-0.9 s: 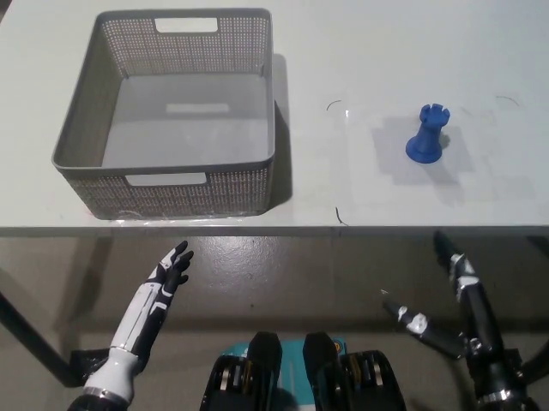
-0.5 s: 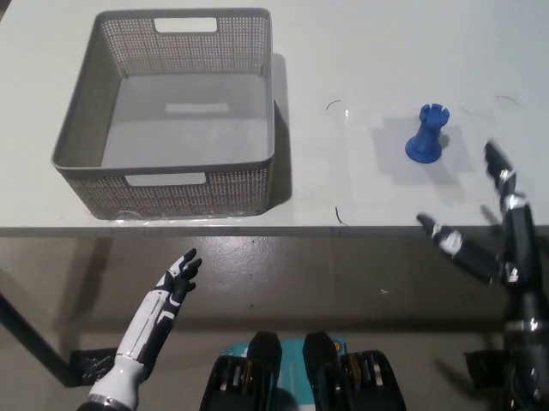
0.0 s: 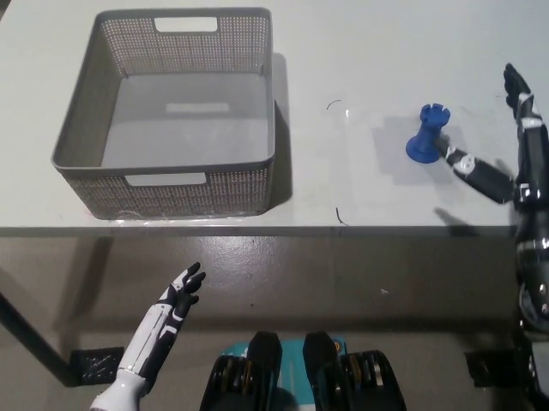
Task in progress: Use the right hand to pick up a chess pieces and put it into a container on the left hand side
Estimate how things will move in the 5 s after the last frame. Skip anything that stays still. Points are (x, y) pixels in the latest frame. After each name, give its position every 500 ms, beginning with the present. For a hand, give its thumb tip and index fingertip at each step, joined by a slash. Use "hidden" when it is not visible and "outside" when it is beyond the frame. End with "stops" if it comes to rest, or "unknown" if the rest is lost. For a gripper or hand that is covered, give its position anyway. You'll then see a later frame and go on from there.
blue rook chess piece: (428, 135) (428, 135) (428, 135) (428, 135) (428, 135) (428, 135) (428, 135) (437, 136) (449, 135) (425, 75) (354, 25)
left robot hand: (172, 286)/(198, 264) (173, 288)/(200, 266) (174, 291)/(201, 268) (176, 292)/(204, 269) (178, 292)/(206, 271) (181, 289)/(208, 267) (183, 289)/(211, 268) (184, 289)/(212, 268) (186, 282)/(215, 262) stops
right robot hand: (437, 142)/(509, 64) (427, 94)/(493, 31) (410, 84)/(468, 34) (405, 107)/(458, 68) (415, 127)/(466, 95) (407, 125)/(457, 96) (389, 125)/(438, 89) (422, 119)/(435, 101) (433, 108)/(437, 94) (409, 47)/(418, 30) (338, 9)/(346, 2)

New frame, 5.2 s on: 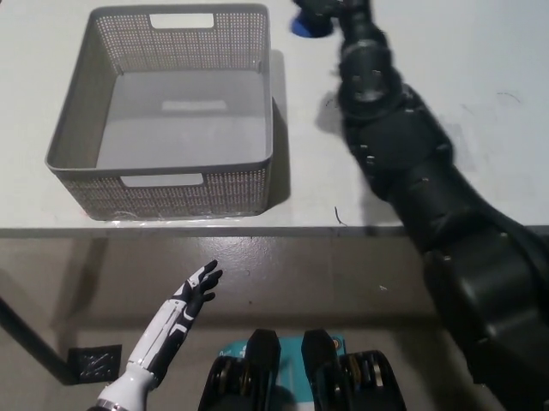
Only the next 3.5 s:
blue rook chess piece: (314, 7) (214, 40) (214, 83) (226, 146) (172, 176) (171, 174) (172, 176) (174, 183)
left robot hand: (188, 282)/(216, 261) (191, 282)/(220, 261) (192, 276)/(221, 256) (196, 272)/(225, 253) (198, 275)/(228, 255) (199, 276)/(229, 256) (198, 278)/(229, 259) (186, 284)/(216, 264)
right robot hand: (297, 0)/(304, 0) (186, 11)/(191, 0) (184, 63)/(181, 31) (190, 92)/(199, 38) (173, 104)/(203, 39) (242, 0)/(279, 0) (336, 52)/(393, 0) (384, 194)/(442, 107)

